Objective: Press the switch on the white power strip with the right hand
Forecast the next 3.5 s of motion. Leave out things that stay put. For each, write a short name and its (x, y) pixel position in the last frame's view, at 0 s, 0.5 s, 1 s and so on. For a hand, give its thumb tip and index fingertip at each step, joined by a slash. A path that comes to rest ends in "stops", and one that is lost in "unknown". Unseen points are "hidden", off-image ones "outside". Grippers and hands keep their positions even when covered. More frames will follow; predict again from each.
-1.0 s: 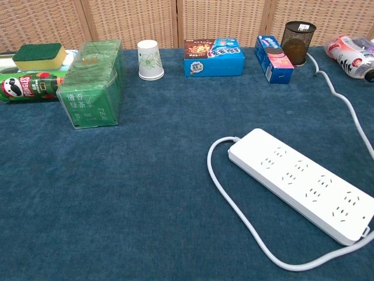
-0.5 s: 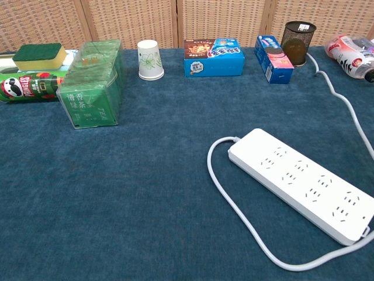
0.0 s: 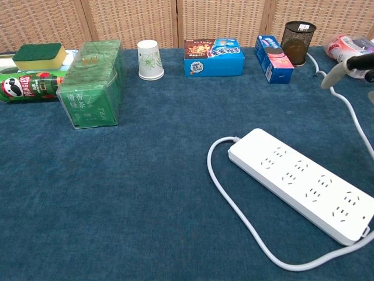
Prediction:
silver five-fingered robot hand: (370, 94)/(324, 87) (307, 122)/(278, 122) (286, 132)/(265, 135) (275, 137)/(255, 140) (276, 142)/(259, 146) (272, 142)/(257, 148) (271, 144)/(255, 148) (271, 124)/(254, 128)

